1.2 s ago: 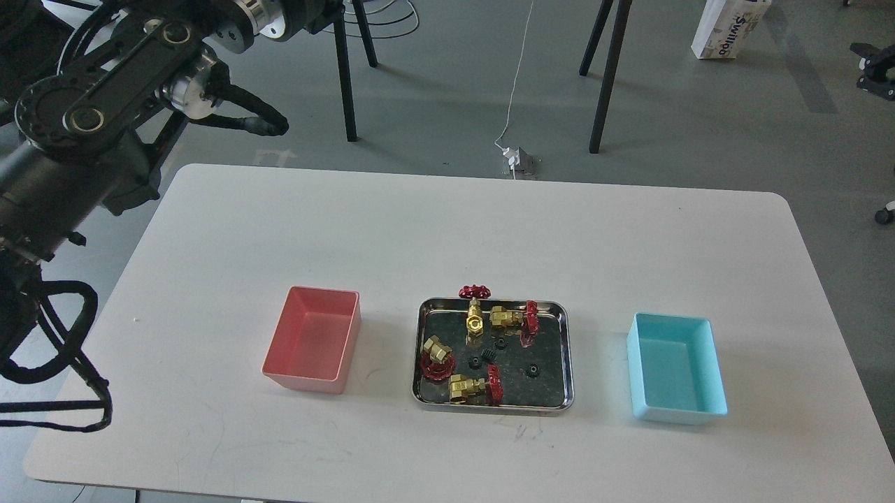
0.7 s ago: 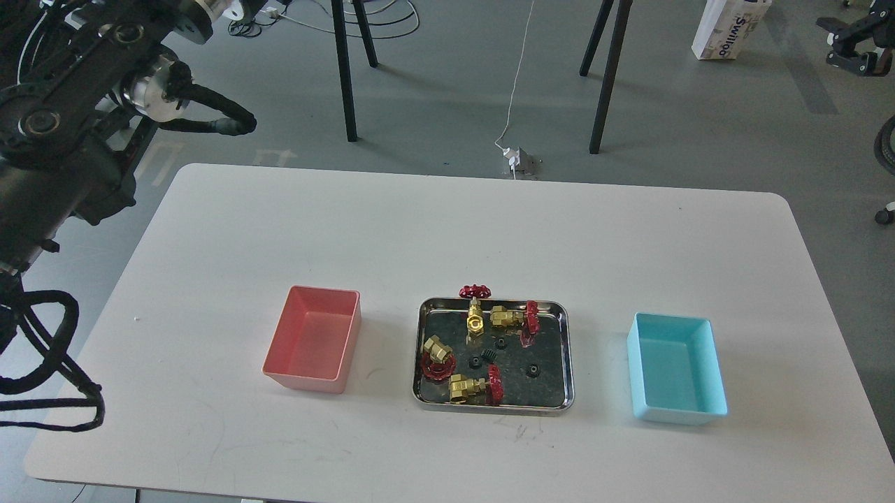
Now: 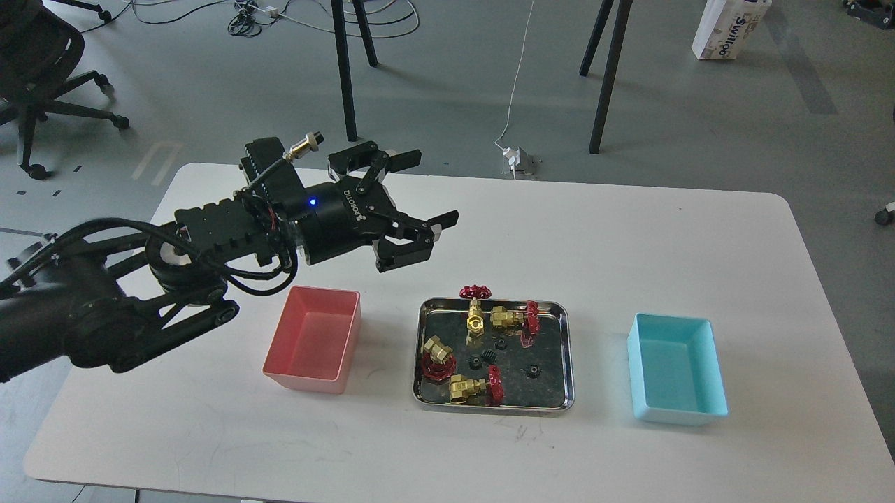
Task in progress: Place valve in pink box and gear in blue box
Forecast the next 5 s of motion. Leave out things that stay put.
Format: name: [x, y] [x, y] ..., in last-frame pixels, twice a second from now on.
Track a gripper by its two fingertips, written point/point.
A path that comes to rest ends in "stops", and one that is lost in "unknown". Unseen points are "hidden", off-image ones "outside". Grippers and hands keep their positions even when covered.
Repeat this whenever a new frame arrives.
brass valve with red handwheel: [438, 358] [438, 358] [438, 358] [437, 356] [411, 329] [348, 285] [309, 313] [330, 347] stops
robot's left gripper: [447, 225]/[410, 173] [467, 330]/[428, 290] [477, 358]/[437, 322] [465, 352]/[440, 331] [453, 323]/[447, 320] [346, 263]/[340, 261] [334, 299]/[293, 284] [301, 156]/[261, 174] outside outside outside
robot's right gripper: outside outside outside outside outside outside outside outside [561, 215]/[614, 210] [545, 380]/[585, 344] [514, 383]/[549, 345]

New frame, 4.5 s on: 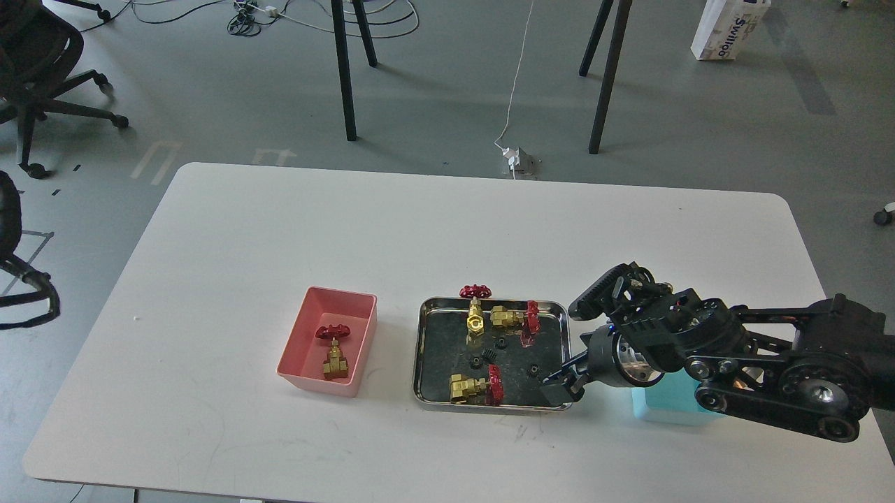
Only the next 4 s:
small black gear: [533, 370] [533, 370] [533, 370] [531, 371] [529, 372] hidden hidden hidden [656, 407]
robot's right gripper: [541, 381]/[581, 345] [512, 384]/[546, 347] [507, 391]/[537, 354] [515, 387]/[537, 360] [522, 373]/[534, 359] [523, 361]/[528, 356] [630, 311]/[636, 307] [663, 371]/[702, 350] [629, 227]/[677, 228]

